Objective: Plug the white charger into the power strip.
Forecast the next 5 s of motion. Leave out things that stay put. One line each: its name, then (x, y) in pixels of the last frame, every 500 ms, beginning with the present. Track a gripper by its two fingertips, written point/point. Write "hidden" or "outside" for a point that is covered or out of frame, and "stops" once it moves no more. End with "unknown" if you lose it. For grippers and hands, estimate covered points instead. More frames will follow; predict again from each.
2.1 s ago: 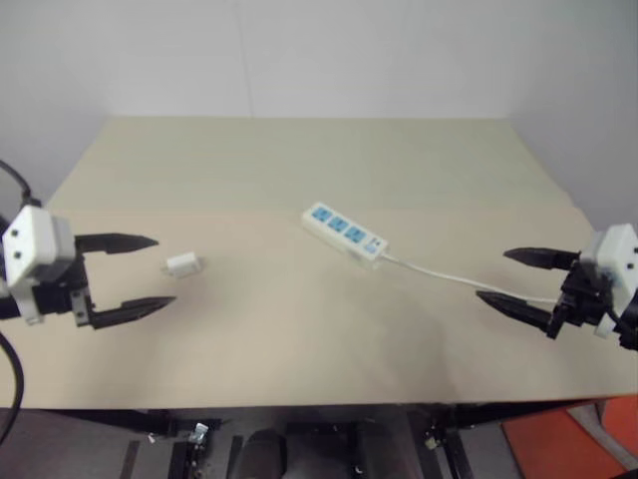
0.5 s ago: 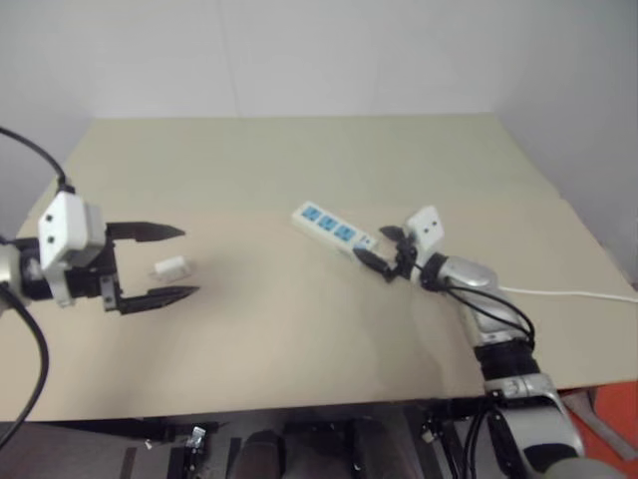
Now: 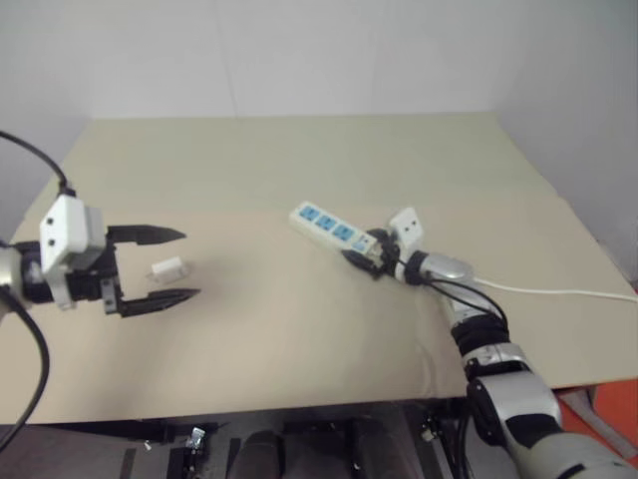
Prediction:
white power strip: (333, 231) (325, 236) (322, 241) (304, 297) (298, 306) (294, 314) stops
white charger: (168, 269) (161, 273) (161, 273) (161, 273) (161, 273) (161, 273) (161, 273) (159, 274) (158, 275) (172, 264) (242, 205)
left gripper: (186, 236)/(200, 290) (183, 237)/(197, 293) (182, 235)/(196, 290) (195, 223)/(205, 277) (179, 219)/(191, 270) (145, 204)/(163, 243) (128, 232)/(171, 260) (136, 244)/(174, 268) (145, 256)/(176, 275) (167, 255)/(191, 270) (246, 197)/(255, 215)
right gripper: (364, 233)/(341, 251) (355, 238)/(331, 259) (353, 243)/(332, 264) (340, 284)/(328, 320) (333, 290)/(324, 328) (328, 295)/(322, 335) stops

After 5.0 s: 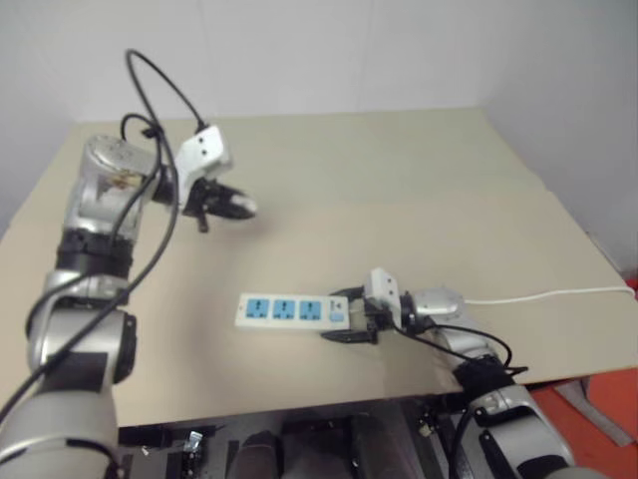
white charger: (242, 205) (288, 223) (314, 250) (316, 285) (317, 301) (319, 304) (314, 301) (312, 304) (314, 305) (313, 309) (307, 311)
left gripper: (246, 197)/(255, 215) (296, 210)/(304, 230) (323, 235)/(331, 256) (324, 272)/(330, 292) (326, 289)/(331, 308) (328, 292)/(333, 312) (323, 289)/(328, 309) (321, 292)/(326, 311) (323, 293)/(328, 313) (321, 298)/(327, 318) (316, 300)/(322, 319)

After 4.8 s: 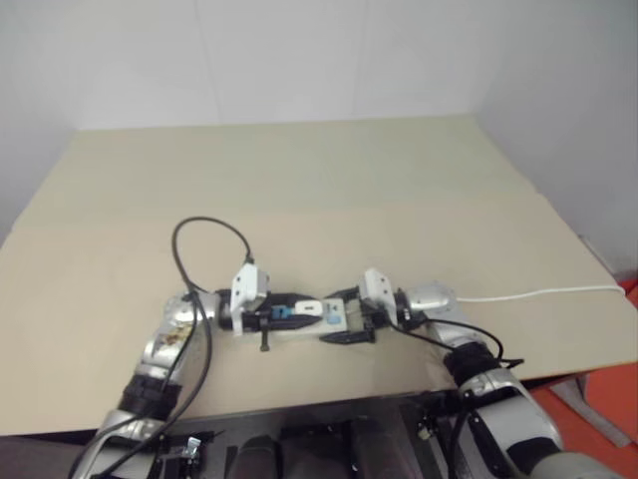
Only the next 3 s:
left gripper: (317, 299)/(323, 318) (315, 300)/(321, 319) (309, 300)/(312, 331) (306, 297)/(308, 340) (268, 283)/(265, 330) (253, 275)/(249, 322) (245, 273)/(240, 320)
right gripper: (323, 298)/(318, 337) (322, 298)/(317, 338) (323, 298)/(318, 338) (323, 298)/(317, 338) (327, 296)/(323, 337) (364, 288)/(362, 330) (406, 283)/(401, 324)

